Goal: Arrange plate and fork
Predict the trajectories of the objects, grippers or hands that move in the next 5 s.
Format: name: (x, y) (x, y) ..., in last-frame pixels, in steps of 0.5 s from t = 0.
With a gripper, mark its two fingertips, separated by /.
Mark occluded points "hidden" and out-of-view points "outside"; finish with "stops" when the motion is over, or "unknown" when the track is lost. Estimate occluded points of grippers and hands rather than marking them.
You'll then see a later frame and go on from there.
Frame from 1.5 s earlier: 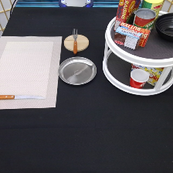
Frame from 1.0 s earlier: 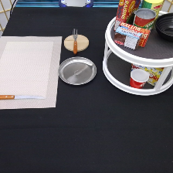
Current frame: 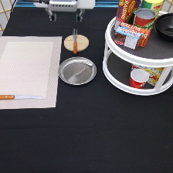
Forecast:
round metal plate: (78, 71) (78, 71) (78, 71) (77, 71) (76, 70) (75, 69) (72, 68) (64, 67) (59, 66) stops
gripper: (55, 19)/(77, 19) (57, 38)/(79, 38) (60, 53)/(81, 53) (66, 62)/(85, 61) (67, 68)/(85, 65) (64, 70)/(82, 67) (60, 68)/(78, 66) (50, 65)/(67, 64) (38, 63)/(56, 63) (31, 65)/(49, 66) (28, 64)/(46, 67)

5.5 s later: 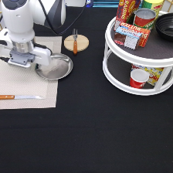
round metal plate: (54, 67) (44, 68) (33, 68) (28, 69) stops
gripper: (19, 63)/(37, 68) (7, 63)/(25, 68) outside/(15, 70) outside/(10, 69) outside/(20, 63) (11, 43)/(34, 49) (29, 33)/(52, 37) (46, 27)/(67, 28) (58, 27)/(77, 27) (65, 33)/(82, 32) (64, 35)/(81, 35)

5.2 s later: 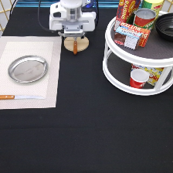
fork with wooden handle: (75, 42) (75, 42) (74, 42) (74, 42) (74, 40) (75, 37) (69, 35) (60, 33) (52, 32) (46, 32) (40, 32)
round wooden coaster: (77, 43) (76, 43) (76, 44) (75, 44) (74, 43) (73, 43) stops
gripper: (64, 39)/(81, 38) (66, 45)/(82, 44) (67, 46)/(83, 46) (66, 47)/(81, 46) (71, 47)/(79, 47) (75, 45)/(78, 45) (67, 37)/(70, 37) (57, 37)/(60, 37) (47, 36)/(50, 36) (41, 35)/(44, 36) (35, 35)/(37, 36)

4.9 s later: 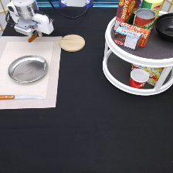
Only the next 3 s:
fork with wooden handle: (41, 32) (37, 32) (36, 34) (35, 39) (35, 44) (33, 44) (32, 44)
gripper: (36, 35)/(38, 36) (31, 36)/(33, 37) (29, 36)/(30, 37) (31, 40)/(31, 41) (28, 44)/(28, 46) (26, 43)/(25, 45) (28, 40)/(25, 46)

